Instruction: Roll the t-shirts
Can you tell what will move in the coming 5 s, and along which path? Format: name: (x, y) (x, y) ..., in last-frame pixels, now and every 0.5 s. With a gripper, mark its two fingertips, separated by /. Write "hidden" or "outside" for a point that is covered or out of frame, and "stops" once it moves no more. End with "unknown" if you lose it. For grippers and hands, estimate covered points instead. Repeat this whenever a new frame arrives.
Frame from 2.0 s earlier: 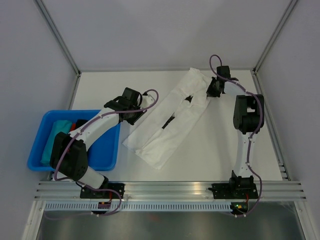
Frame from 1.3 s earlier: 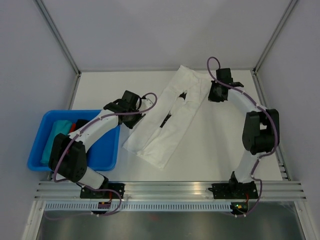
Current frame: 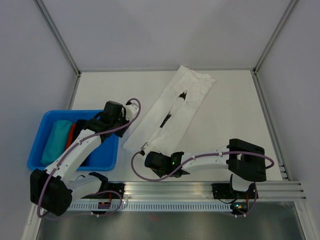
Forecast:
white t-shirt: (169, 118) (170, 118) (174, 120) (179, 123) (182, 125) (182, 125) (181, 123) stops
robot's left gripper: (122, 127)/(126, 130) (122, 127)/(126, 130) (128, 130)/(131, 133) (144, 141)/(146, 145) (141, 160)/(141, 164) (140, 162)/(139, 166) (145, 166)/(144, 170) (150, 166)/(149, 170) (147, 167)/(146, 172) (144, 167)/(143, 171) (149, 171)/(145, 177)
robot's right gripper: (157, 169)/(161, 164) (161, 166)/(161, 166) (179, 169)/(179, 169) (190, 174)/(196, 174) (202, 120)/(206, 122) (210, 86)/(212, 87) (205, 82)/(205, 82) (201, 82)/(203, 84) (208, 88)/(220, 85) (210, 126)/(223, 125) (219, 111)/(234, 106)

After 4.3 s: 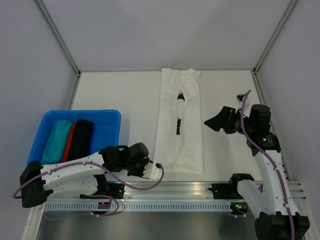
robot's left gripper: (144, 168)/(142, 173) (149, 168)/(145, 175) (146, 175)/(142, 181) (152, 173)/(149, 179) (154, 170)/(151, 175) (158, 164)/(156, 170) (157, 164)/(154, 170) (156, 165)/(153, 171) (155, 167)/(151, 173) (155, 170)/(155, 170) (157, 161)/(157, 161)
robot's right gripper: (205, 122)/(216, 123) (218, 109)/(234, 104) (221, 127)/(231, 118) (216, 159)/(218, 148) (211, 157)/(214, 141) (204, 138)/(211, 126) (204, 154)/(203, 141) (207, 171)/(202, 162) (203, 174)/(199, 168) (200, 170)/(200, 170) (201, 166)/(201, 166)

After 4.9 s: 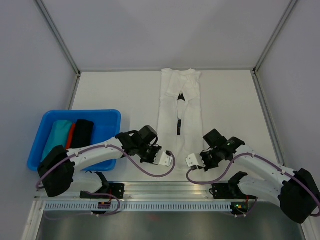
robot's left gripper: (157, 161)/(157, 161) (157, 154)/(157, 154) (157, 150)/(157, 150) (158, 149)/(158, 149) (158, 148)/(158, 148) (159, 147)/(159, 147) (159, 146)/(159, 146) (160, 145)/(160, 145) (159, 134)/(161, 142) (166, 148)/(165, 158) (166, 153)/(164, 163)
robot's right gripper: (201, 167)/(201, 167) (201, 160)/(201, 160) (203, 150)/(203, 148) (205, 137)/(205, 137) (198, 131)/(202, 131) (200, 147)/(205, 148) (202, 150)/(202, 150) (206, 150)/(206, 150) (207, 151)/(207, 151) stops

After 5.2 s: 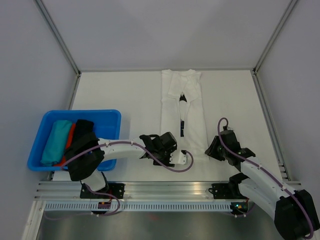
white t-shirt: (183, 116) (183, 116) (181, 116) (181, 116) (178, 121) stops
robot's left gripper: (164, 155)/(163, 163) (164, 157)/(164, 157) (162, 153)/(162, 153) (161, 154)/(161, 154) (159, 159)/(159, 159) (156, 158)/(156, 158) (156, 152)/(156, 152) (156, 151)/(156, 151) (156, 149)/(156, 149) (155, 132)/(156, 136) (155, 154)/(154, 163)
robot's right gripper: (205, 152)/(209, 154) (204, 133)/(212, 133) (202, 151)/(204, 142) (200, 165)/(199, 158) (200, 162)/(200, 162) (198, 162)/(198, 162) (199, 146)/(199, 143) (195, 137)/(195, 137) (196, 152)/(196, 152) stops

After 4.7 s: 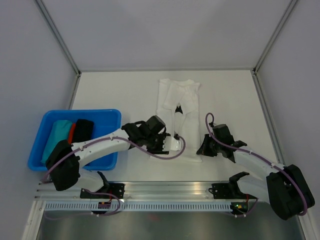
white t-shirt: (177, 122) (177, 122) (178, 122) (178, 119) (178, 120) (175, 125) (172, 129) (173, 127) stops
robot's left gripper: (161, 144)/(160, 152) (157, 150)/(156, 158) (158, 156)/(158, 156) (158, 151)/(158, 151) (158, 154)/(158, 154) (154, 159)/(154, 159) (152, 158)/(152, 158) (153, 152)/(153, 152) (153, 150)/(153, 150) (153, 146)/(154, 147) (154, 133)/(155, 137)
robot's right gripper: (197, 153)/(197, 153) (198, 152)/(198, 152) (196, 142)/(200, 142) (193, 150)/(197, 140) (196, 164)/(196, 154) (194, 162)/(194, 162) (194, 158)/(194, 158) (196, 147)/(197, 145) (190, 147)/(190, 147) (194, 153)/(194, 153) (195, 150)/(195, 150)

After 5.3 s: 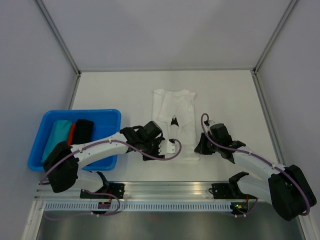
white t-shirt: (174, 126) (174, 126) (174, 125) (174, 125) (173, 126) (172, 132) stops
robot's left gripper: (155, 150)/(155, 159) (153, 153)/(153, 157) (153, 150)/(153, 150) (153, 151)/(153, 151) (152, 155)/(152, 155) (150, 160)/(150, 160) (150, 154)/(150, 154) (150, 152)/(150, 152) (150, 151)/(150, 152) stops
robot's right gripper: (195, 150)/(195, 150) (194, 149)/(195, 149) (193, 144)/(197, 137) (193, 159)/(193, 152) (194, 157)/(194, 157) (193, 164)/(193, 164) (193, 150)/(194, 147) (190, 136)/(190, 136) (190, 151)/(190, 151) (194, 152)/(194, 152) (195, 145)/(195, 145)

